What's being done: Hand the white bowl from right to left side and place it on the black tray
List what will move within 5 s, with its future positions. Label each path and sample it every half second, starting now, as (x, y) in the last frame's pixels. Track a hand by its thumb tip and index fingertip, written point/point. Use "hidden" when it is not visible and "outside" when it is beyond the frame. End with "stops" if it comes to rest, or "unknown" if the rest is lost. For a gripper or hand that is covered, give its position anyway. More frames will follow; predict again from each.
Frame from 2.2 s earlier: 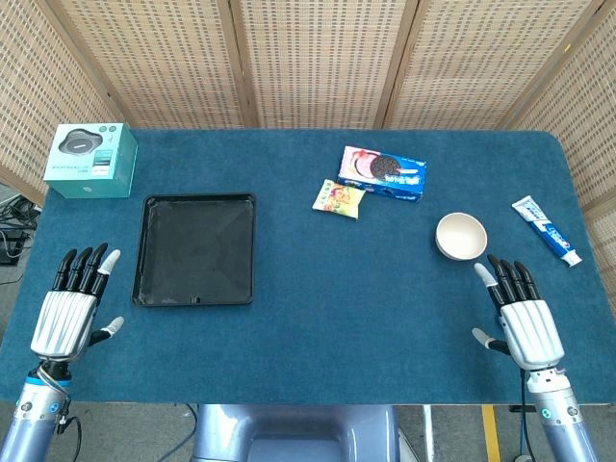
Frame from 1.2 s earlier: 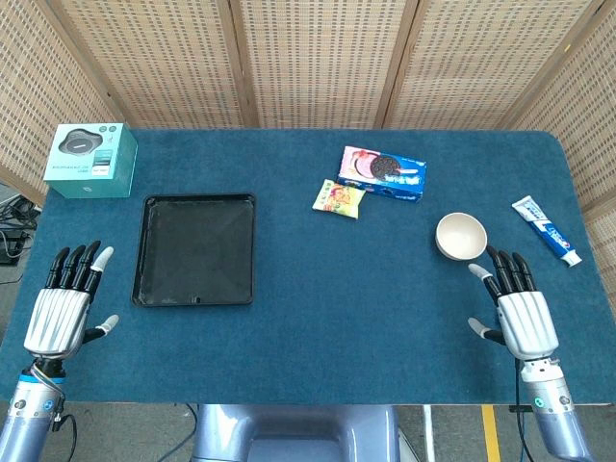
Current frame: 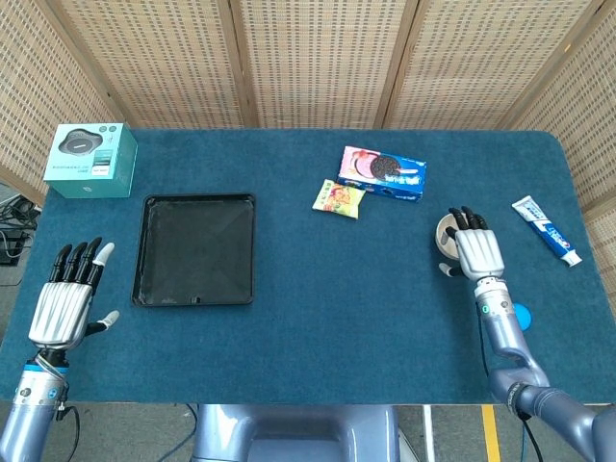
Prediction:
white bowl: (461, 236) (461, 236) (462, 235) (455, 230) (396, 220) (351, 231) (313, 247) (305, 260) stops
left robot hand: (117, 313)/(113, 244) (119, 313)/(115, 244) (120, 313)/(115, 244) (120, 313)/(116, 244) (118, 312)/(112, 243) (114, 310)/(106, 241) (110, 308)/(100, 239) (111, 308)/(100, 239) (114, 311)/(106, 241) (122, 315)/(118, 245) (134, 317)/(136, 248)
right robot hand: (441, 266)/(444, 241) (453, 265)/(457, 243) (454, 263)/(458, 246) (446, 256)/(450, 243) (392, 248)/(394, 233) (350, 259)/(350, 243) (313, 274)/(310, 258) (320, 286)/(304, 248) (359, 270)/(340, 214) (457, 289)/(459, 225) (499, 309)/(512, 244)

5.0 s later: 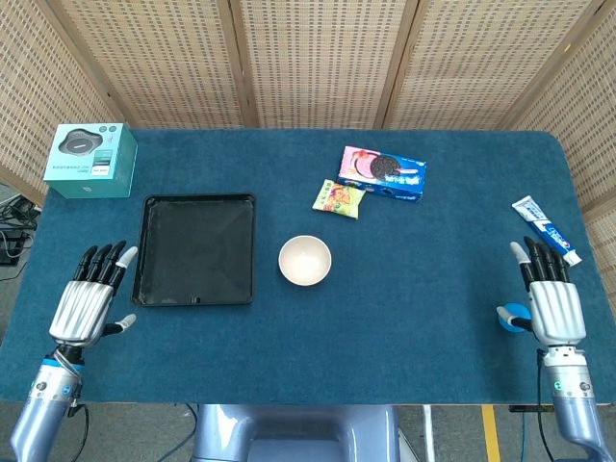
white bowl: (305, 260) (305, 260) (305, 260) (305, 260) (305, 260) (300, 257) (267, 239) (212, 235) (189, 243) (191, 241) (180, 244)
left robot hand: (134, 317)/(136, 248) (186, 284)/(198, 233) (241, 274)/(255, 249) (272, 282)/(286, 263) (283, 285)/(296, 270) (281, 283)/(293, 267) (251, 267)/(261, 249) (201, 265)/(206, 246) (181, 272)/(184, 254) (180, 269)/(196, 227) (175, 271)/(191, 217)
right robot hand: (499, 309)/(512, 244) (502, 305)/(520, 239) (508, 301)/(529, 236) (512, 299)/(537, 233) (515, 297)/(541, 232) (515, 296)/(543, 231) (514, 297)/(541, 231) (511, 299)/(535, 232) stops

